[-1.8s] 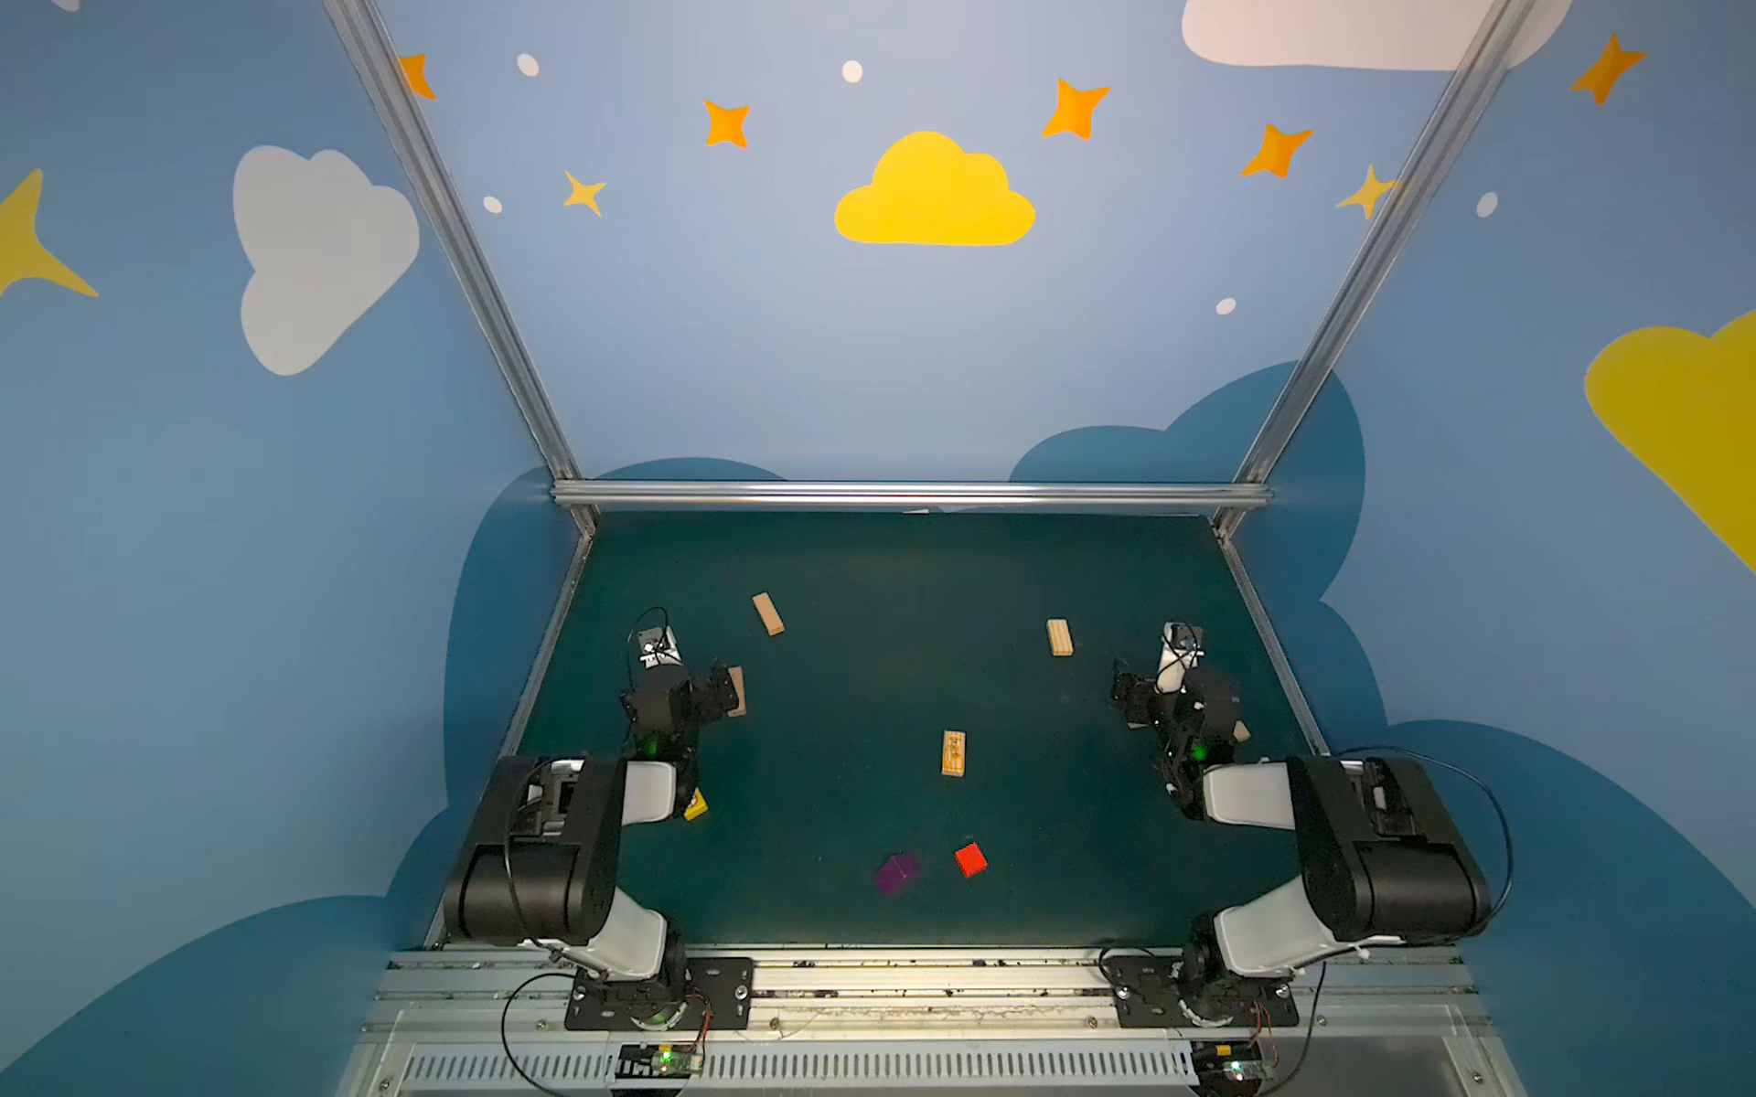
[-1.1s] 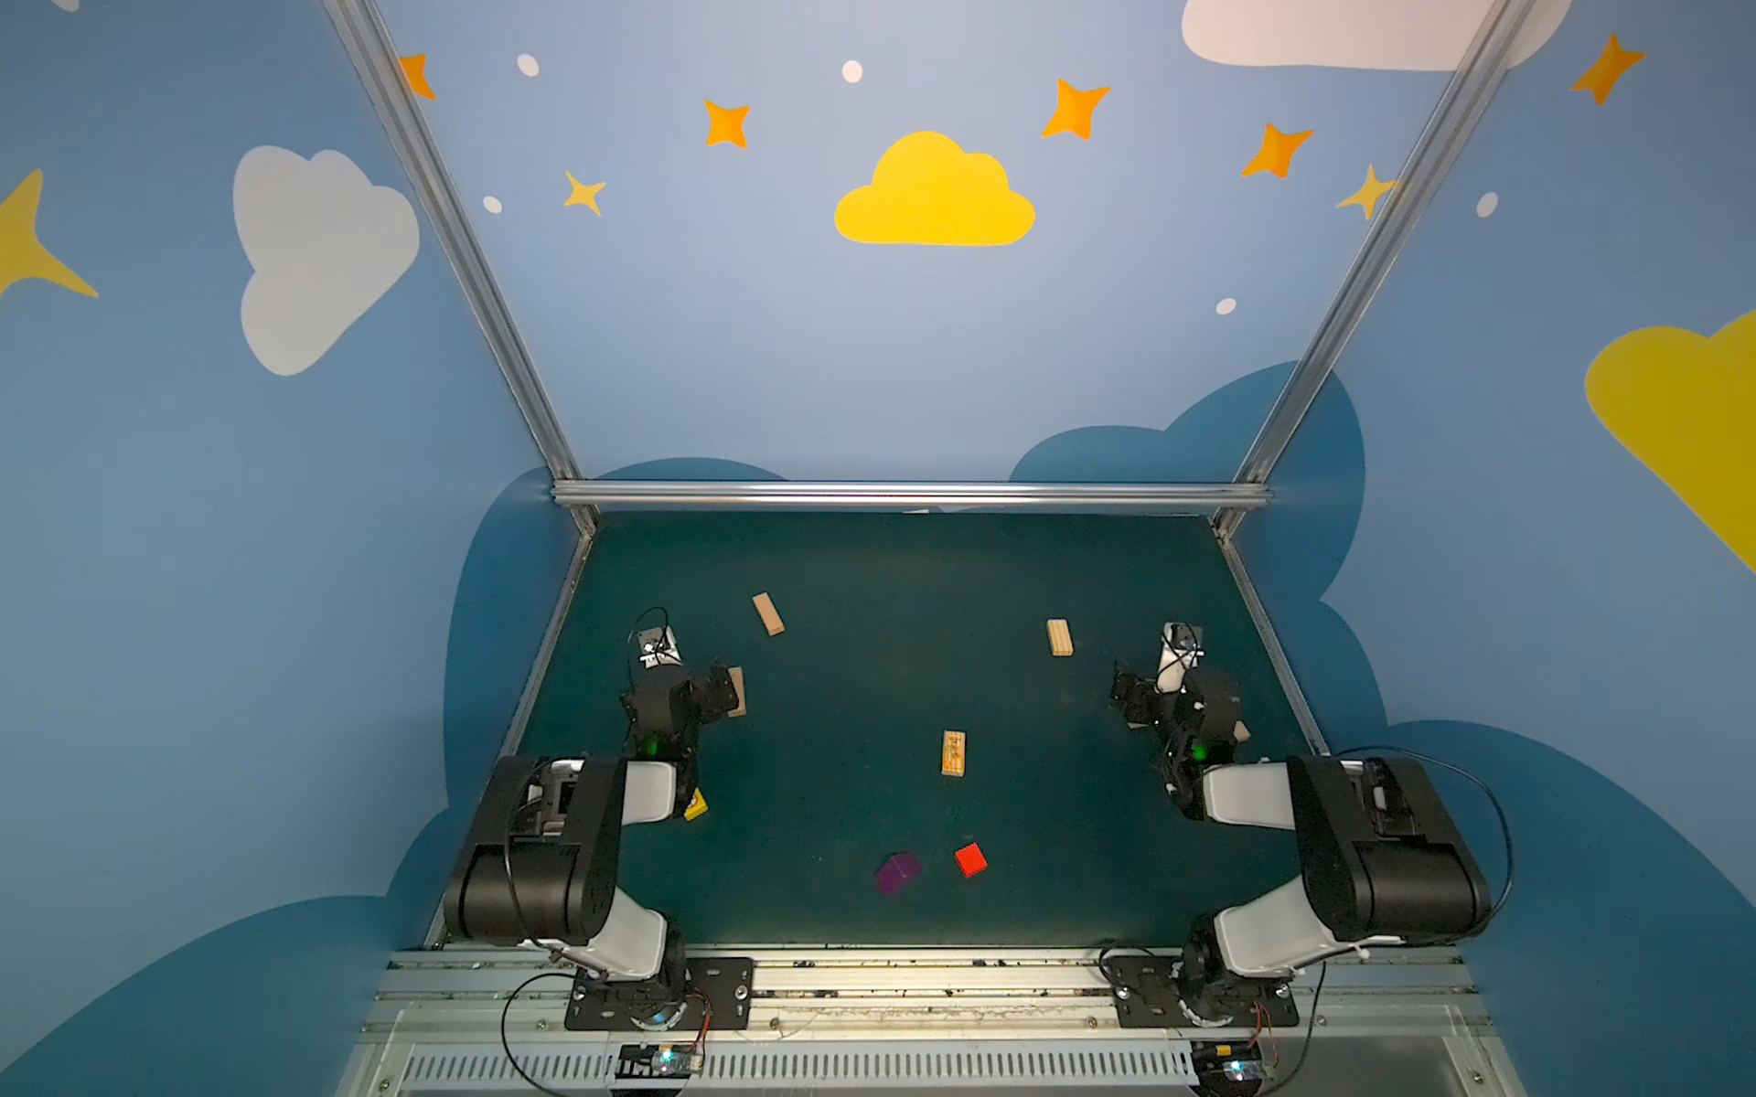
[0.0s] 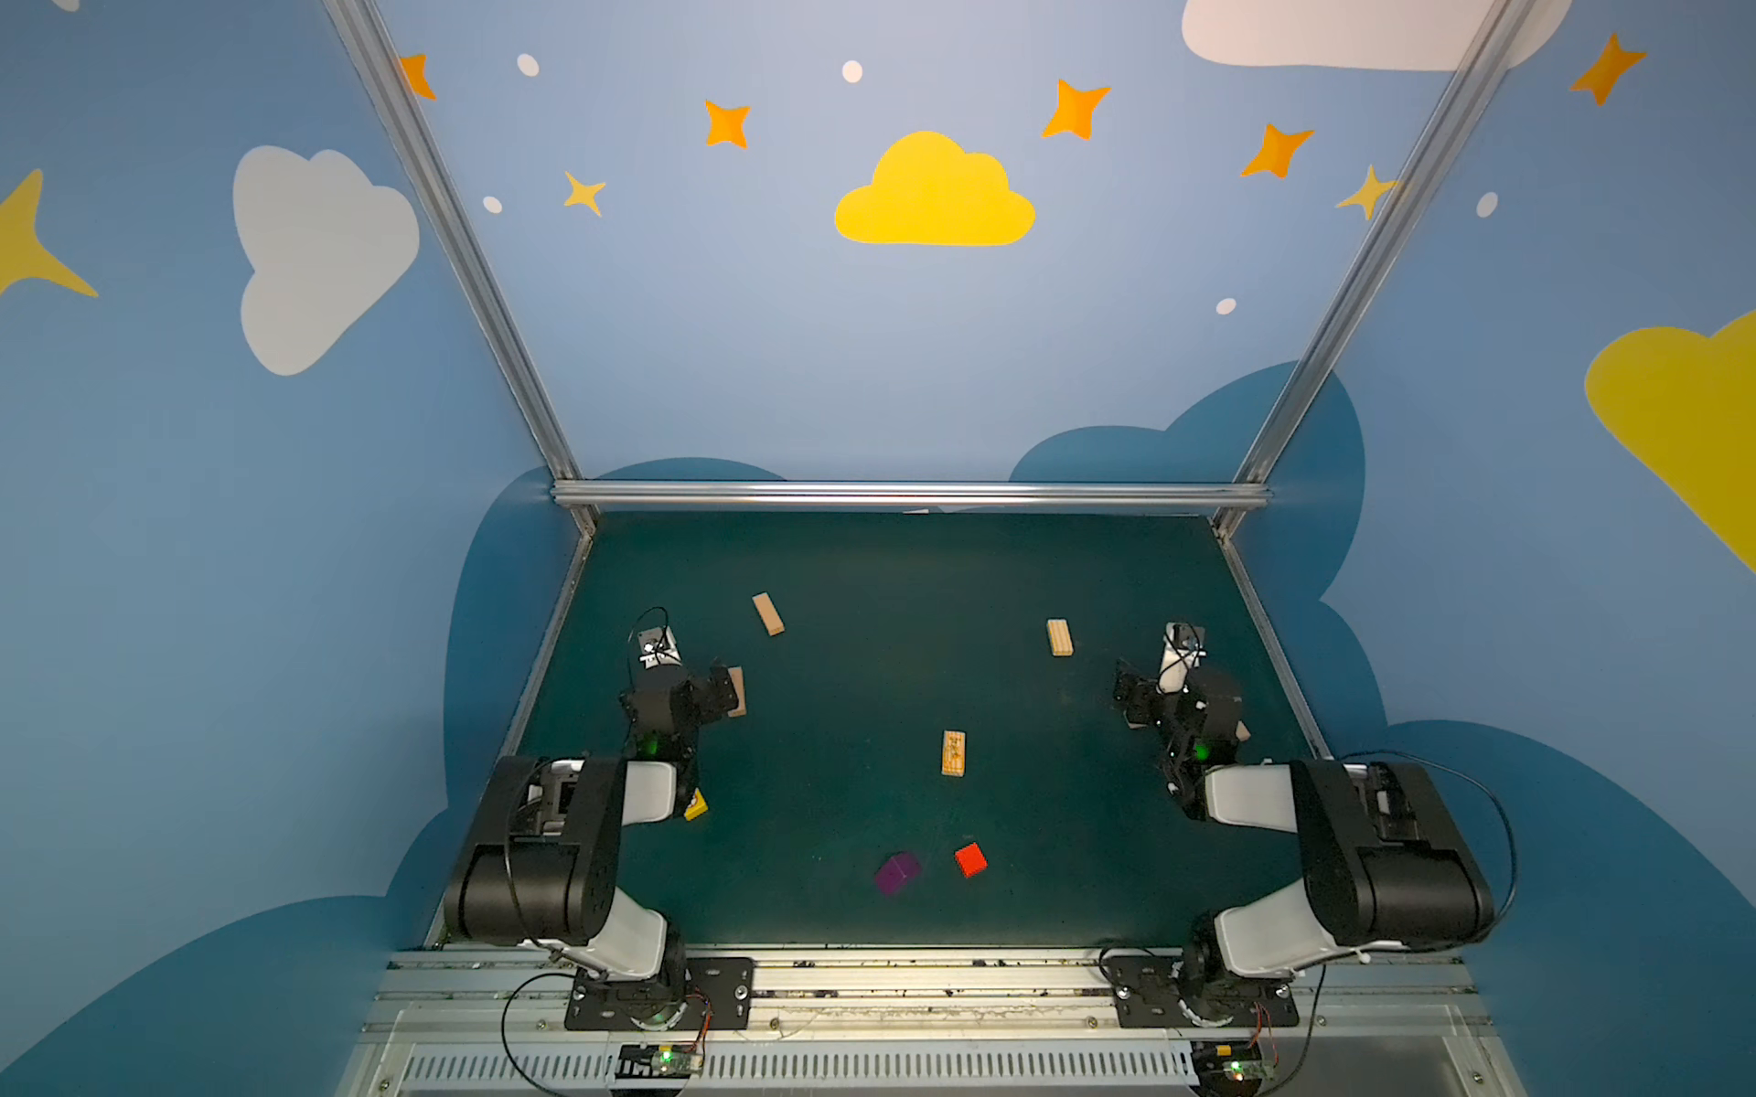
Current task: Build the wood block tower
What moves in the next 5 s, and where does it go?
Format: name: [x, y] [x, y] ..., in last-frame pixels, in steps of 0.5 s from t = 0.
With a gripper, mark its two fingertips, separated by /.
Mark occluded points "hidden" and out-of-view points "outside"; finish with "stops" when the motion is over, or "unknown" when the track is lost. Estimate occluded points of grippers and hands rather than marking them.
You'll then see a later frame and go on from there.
left gripper: [650, 688]/[722, 688] [682, 649]/[745, 643] [715, 609]/[768, 598] [734, 601]/[782, 591] [742, 604]/[789, 591] stops
right gripper: [1122, 694]/[1191, 694] [1082, 698]/[1110, 680] [1042, 702]/[1029, 666] [1022, 711]/[1001, 677] [1012, 716]/[990, 683] [1005, 716]/[983, 683] stops

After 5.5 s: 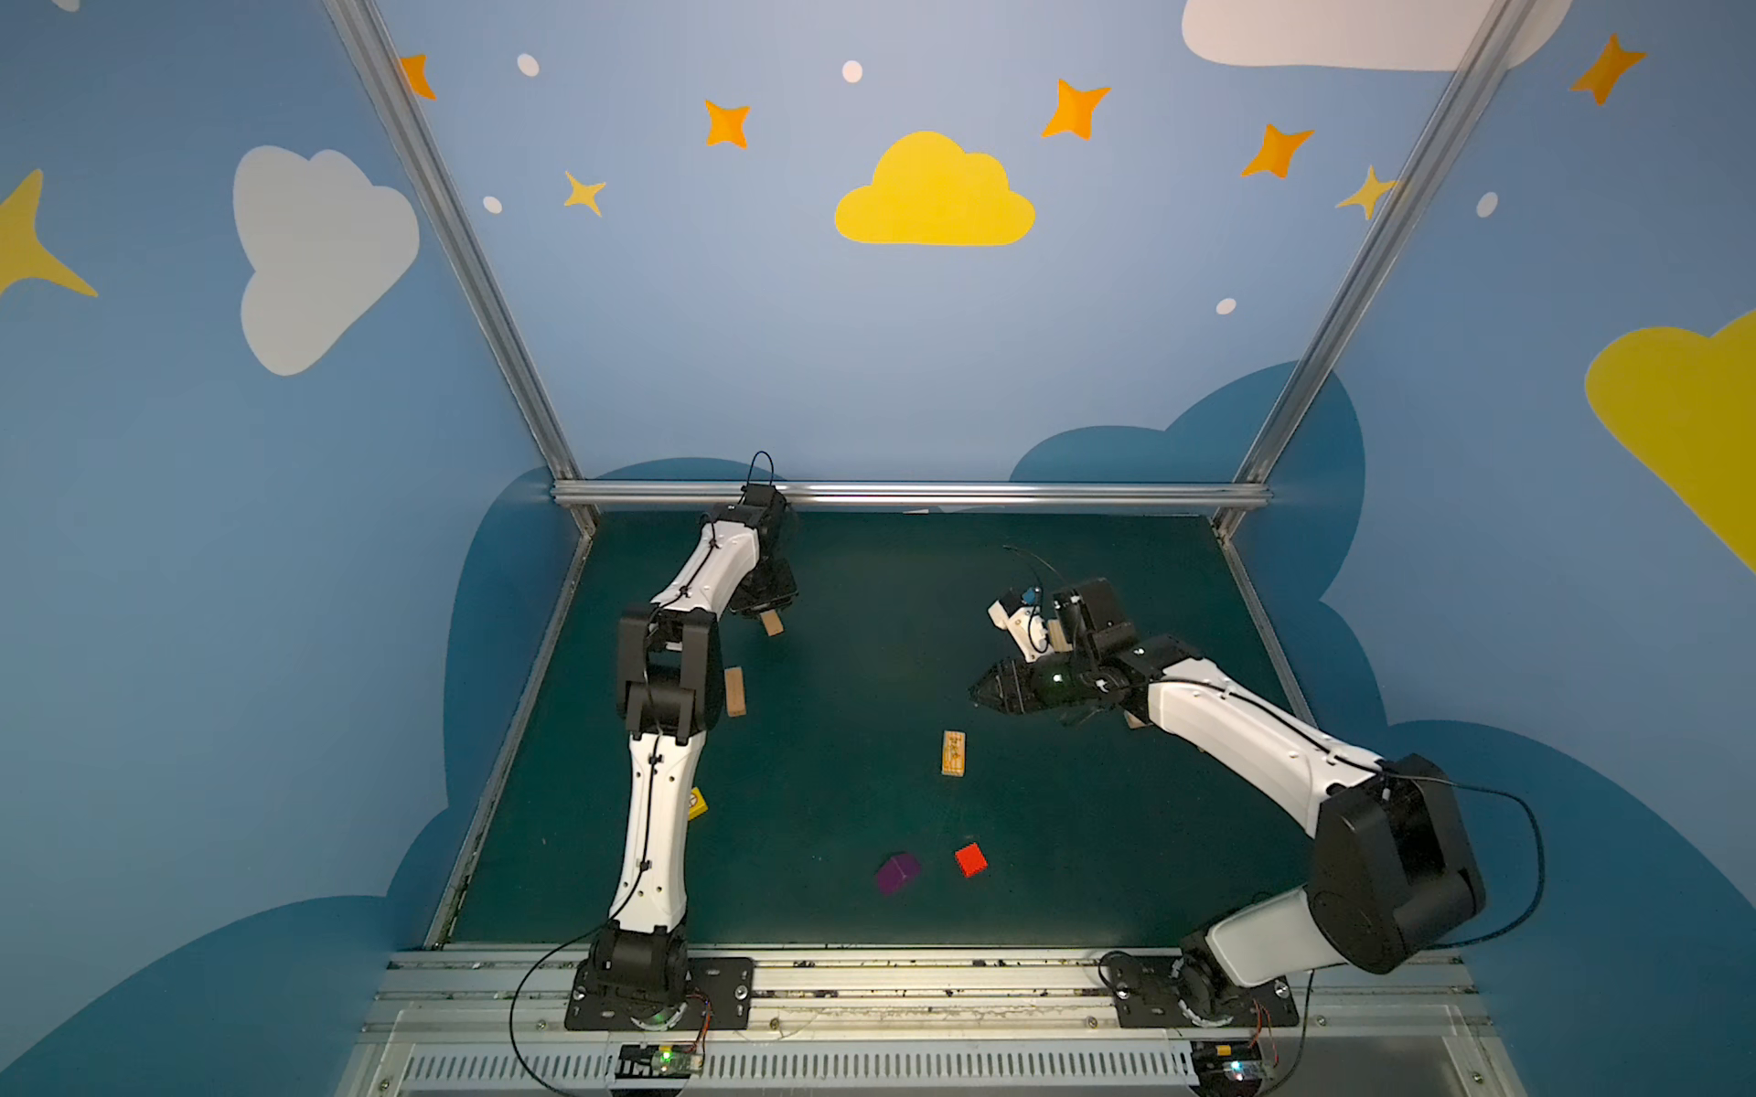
plain wooden block: [768, 614] [768, 614] [768, 614] [768, 614] [768, 614] [768, 614] [768, 614] [775, 615] [789, 617] [817, 625] [828, 664]
left gripper: [746, 614]/[790, 601] [748, 613]/[787, 602] [750, 612]/[784, 603] [753, 612]/[781, 603] [755, 613]/[779, 604] [755, 614]/[779, 606] [755, 614]/[779, 606] [761, 614]/[786, 608] [775, 614]/[800, 612] [804, 616]/[826, 626] [816, 654]/[829, 670]

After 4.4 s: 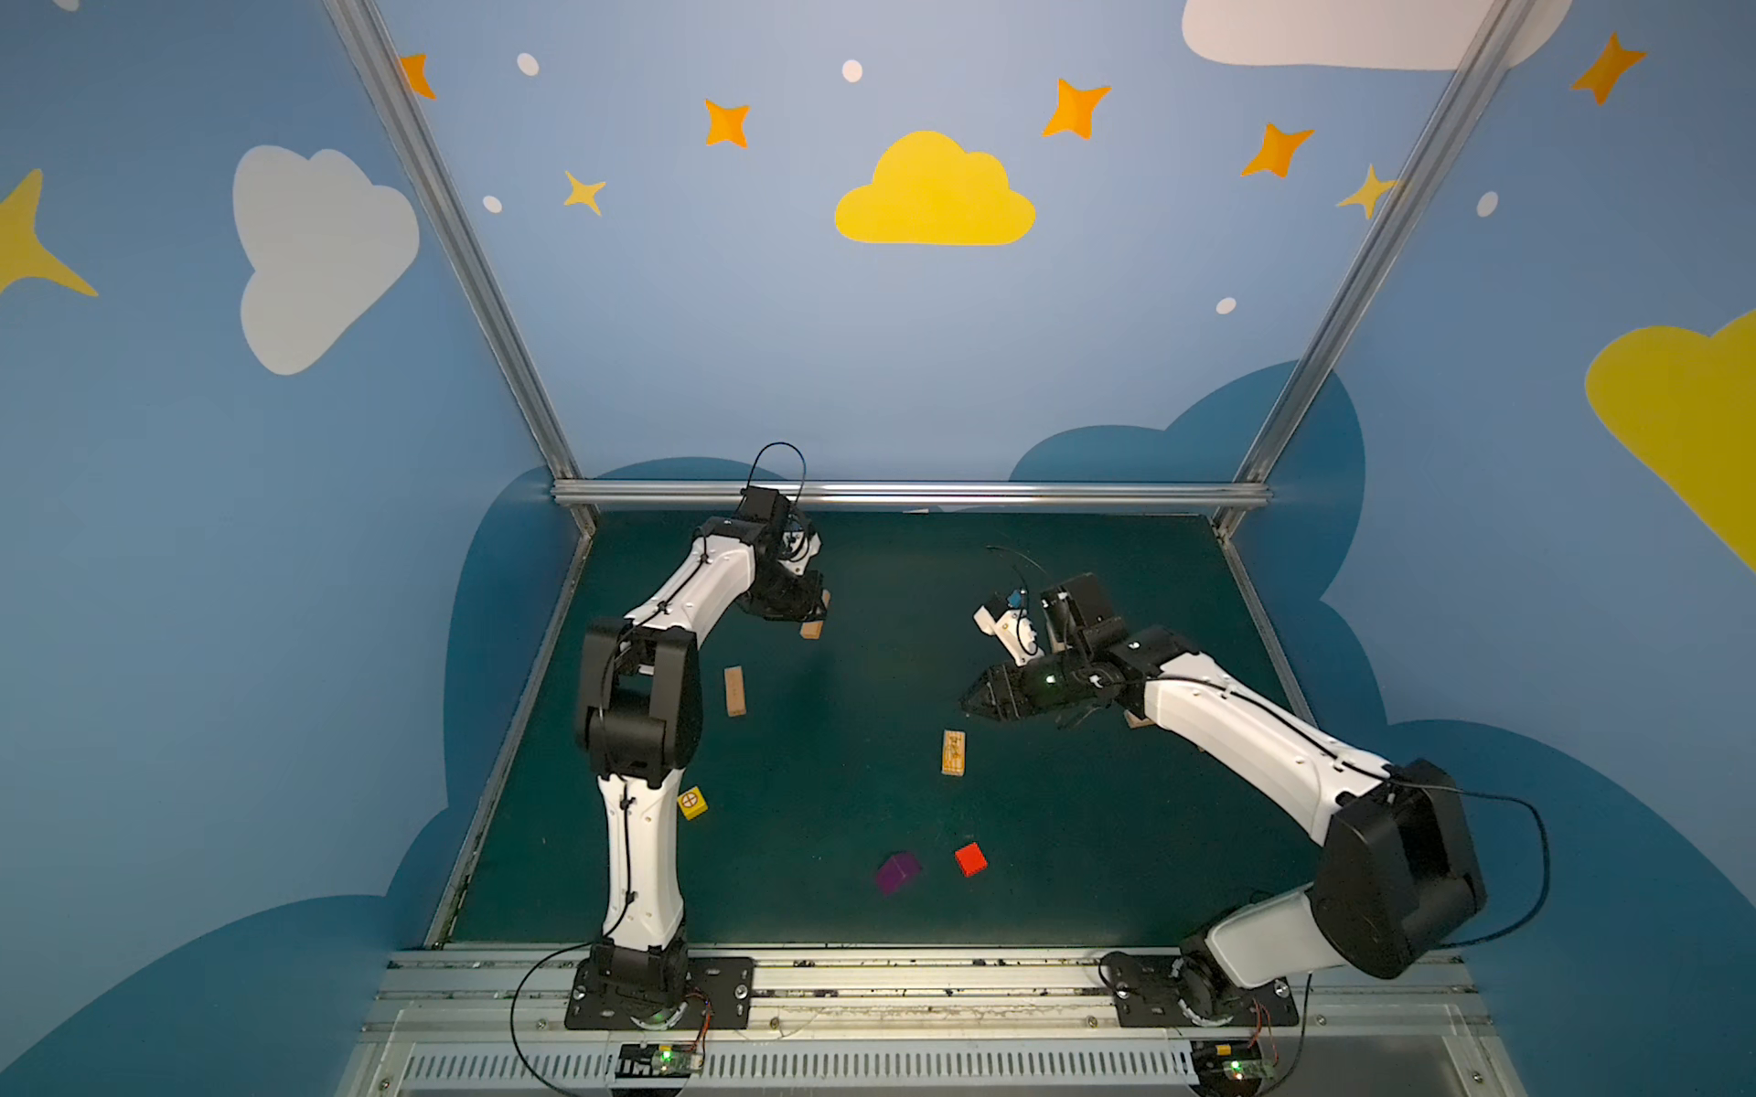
plain wooden block: [815, 617] [826, 656] [837, 696] [848, 735] [848, 723] [848, 711] stops
left gripper: [801, 609]/[826, 617] [814, 646]/[829, 661] [827, 684]/[831, 705] [840, 721]/[834, 749] [841, 710]/[835, 735] [842, 698]/[836, 721] [842, 688]/[837, 710] [842, 686]/[837, 708] [842, 697]/[837, 719] [841, 693]/[835, 722] [838, 675]/[833, 711]
right gripper: [985, 721]/[963, 694] [991, 719]/[967, 687] [998, 718]/[970, 681] [1004, 716]/[974, 675] [999, 714]/[969, 674] [994, 712]/[964, 673] stops

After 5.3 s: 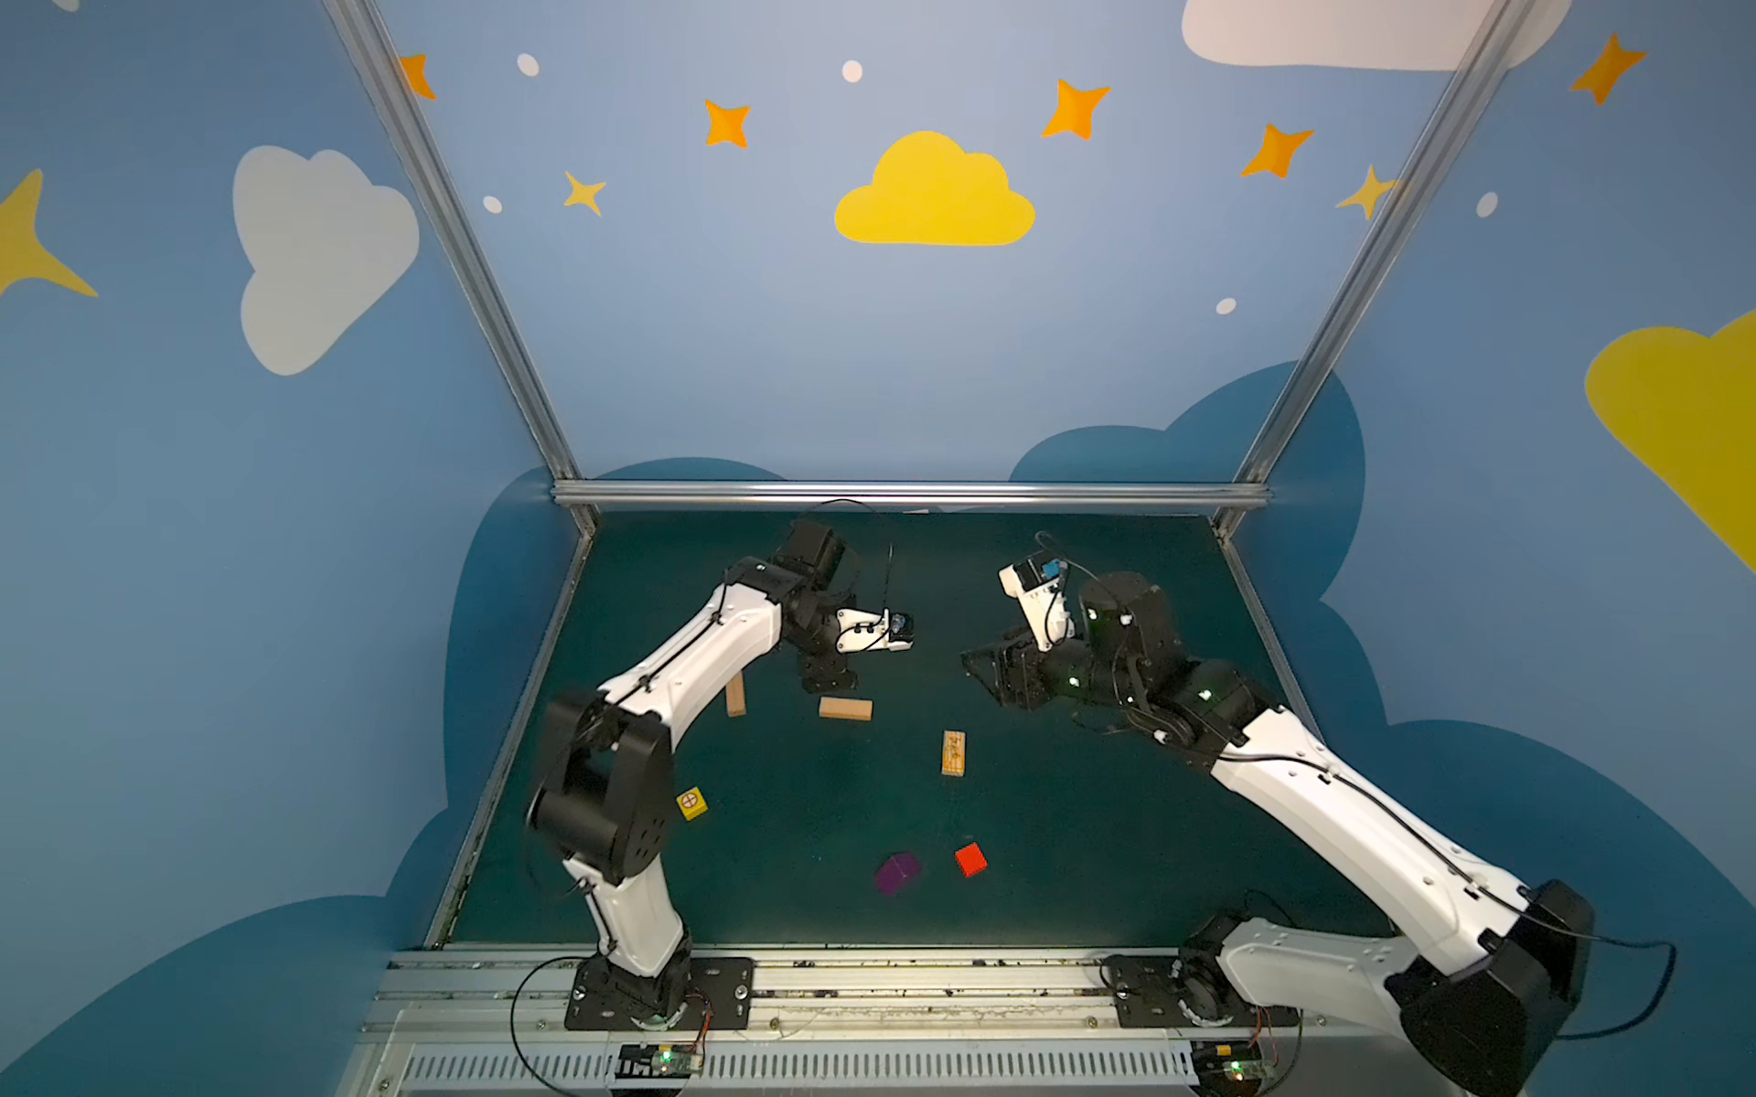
left gripper: [837, 650]/[831, 691] [908, 617]/[875, 661] [898, 627]/[875, 675] [908, 652]/[881, 698] [932, 688]/[891, 728] [942, 708]/[895, 747] [944, 717]/[897, 758] [946, 721]/[899, 760] stops
right gripper: [993, 699]/[963, 658] [1026, 680]/[1010, 631] [1136, 708]/[1108, 660] [1199, 726]/[1167, 679] [1230, 738]/[1200, 692] [1243, 745]/[1212, 698] [1243, 748]/[1210, 701] [1239, 751]/[1210, 706] stops

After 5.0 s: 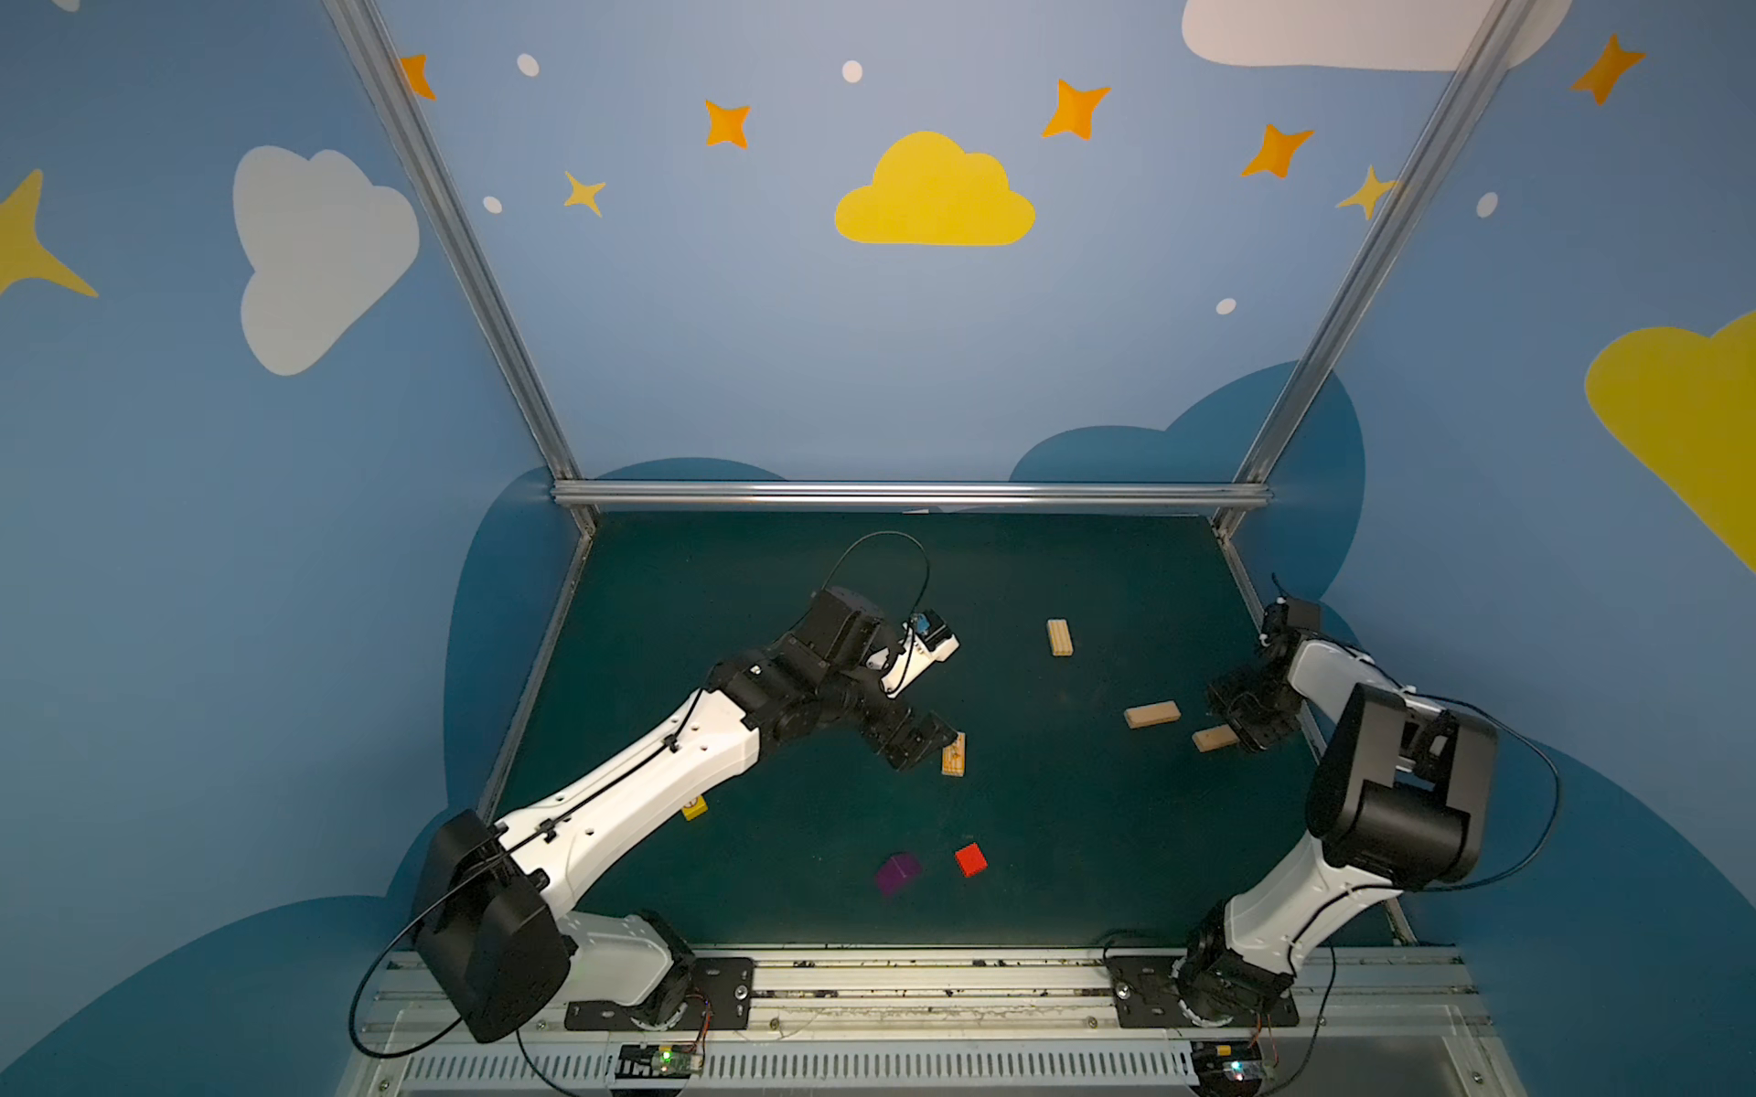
plain wooden block: [1221, 735] [1221, 735] [1221, 735] [1221, 737] [1219, 728] [1198, 687] [1100, 653] [940, 687] [866, 729] [851, 743] [845, 749]
left gripper: [952, 730]/[903, 768] [952, 732]/[903, 771] [952, 732]/[903, 771] [952, 733]/[902, 771] [948, 734]/[900, 772] [940, 703]/[901, 744] [899, 664]/[879, 712] [822, 677]/[821, 729] [776, 700]/[779, 748] [757, 705]/[760, 751] [760, 708]/[763, 751]
right gripper: [1243, 746]/[1221, 713] [1237, 749]/[1221, 719] [1235, 746]/[1221, 721] [1234, 746]/[1221, 724] [1233, 737]/[1218, 715] [1212, 695]/[1195, 673] [1110, 663]/[1102, 641] [942, 702]/[954, 680] [871, 745]/[881, 721] [856, 760]/[861, 732] [851, 765]/[856, 738]

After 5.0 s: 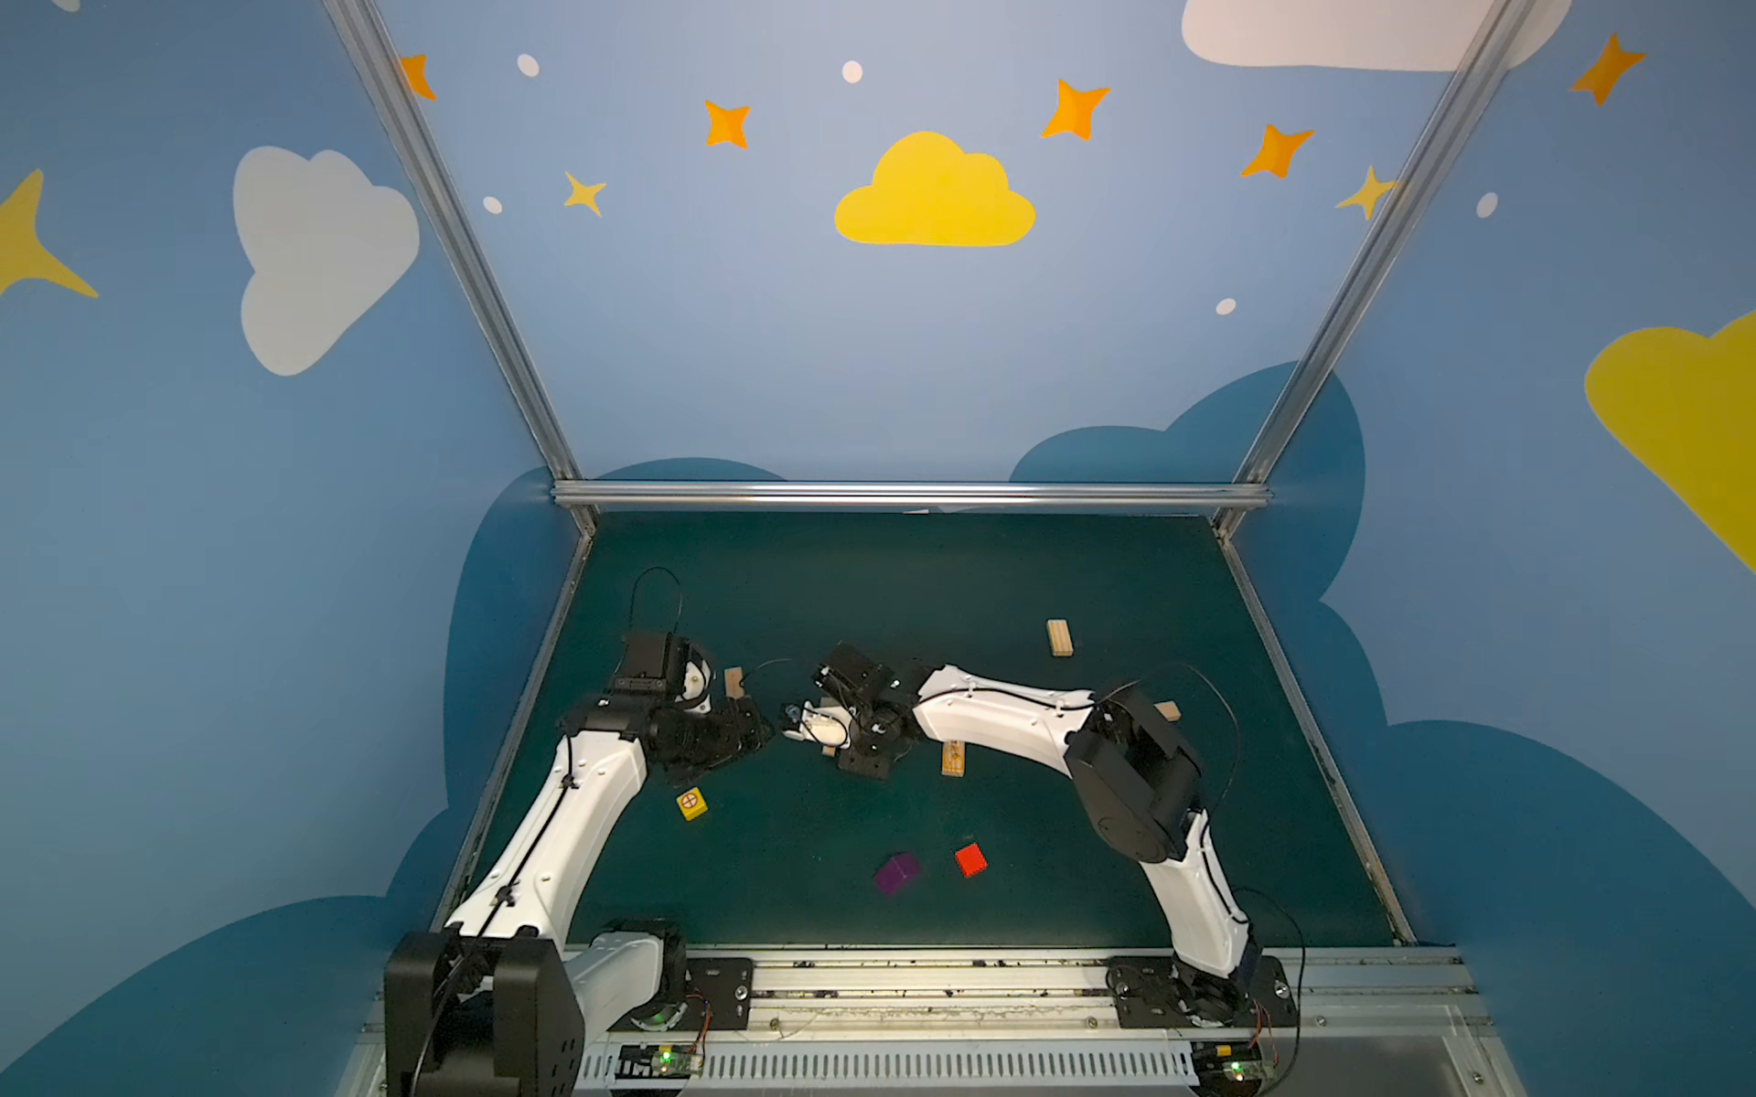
left gripper: [760, 708]/[763, 751] [760, 708]/[763, 751] [777, 715]/[778, 755] [795, 723]/[793, 759] [807, 739]/[802, 764] [812, 750]/[806, 767] [814, 751]/[809, 768] stops
right gripper: [851, 765]/[856, 738] [848, 768]/[853, 735] [863, 778]/[860, 742] [878, 788]/[866, 750] [876, 792]/[863, 758] [871, 790]/[859, 762] stops

